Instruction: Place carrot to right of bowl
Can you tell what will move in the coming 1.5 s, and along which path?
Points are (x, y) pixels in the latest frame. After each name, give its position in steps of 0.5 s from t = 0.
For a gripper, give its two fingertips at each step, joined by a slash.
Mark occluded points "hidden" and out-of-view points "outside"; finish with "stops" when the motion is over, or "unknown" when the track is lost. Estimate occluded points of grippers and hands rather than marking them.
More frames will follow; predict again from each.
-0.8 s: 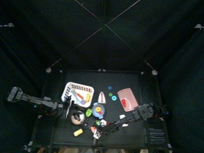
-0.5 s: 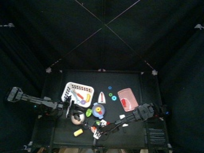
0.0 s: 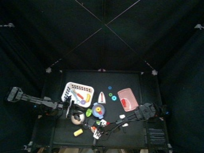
orange toy carrot: (94, 129) (101, 121) (108, 111) (111, 109)
left gripper: (84, 111)/(84, 109) (84, 110)/(84, 108) (85, 103)/(85, 101) (85, 103)/(85, 101)
right gripper: (93, 130)/(96, 126) (100, 123)/(103, 119) (107, 112)/(111, 110) (109, 110)/(113, 108)

